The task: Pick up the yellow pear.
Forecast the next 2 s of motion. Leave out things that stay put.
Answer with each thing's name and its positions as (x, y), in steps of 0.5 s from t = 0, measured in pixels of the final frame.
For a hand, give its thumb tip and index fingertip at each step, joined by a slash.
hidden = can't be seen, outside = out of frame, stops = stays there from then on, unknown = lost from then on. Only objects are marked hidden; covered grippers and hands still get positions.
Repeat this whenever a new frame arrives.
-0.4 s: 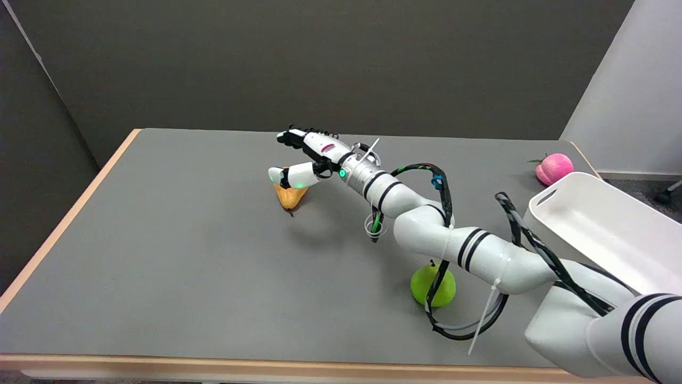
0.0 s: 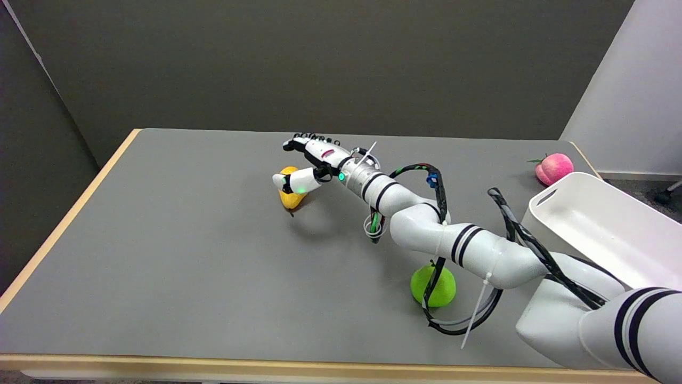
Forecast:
yellow pear: (291, 189) (291, 189) (291, 194) (284, 197) (280, 199)
five-fingered robot hand: (275, 178)/(285, 147) (279, 195)/(288, 164) (281, 206)/(287, 175) (277, 211)/(289, 178) (275, 214)/(291, 179)

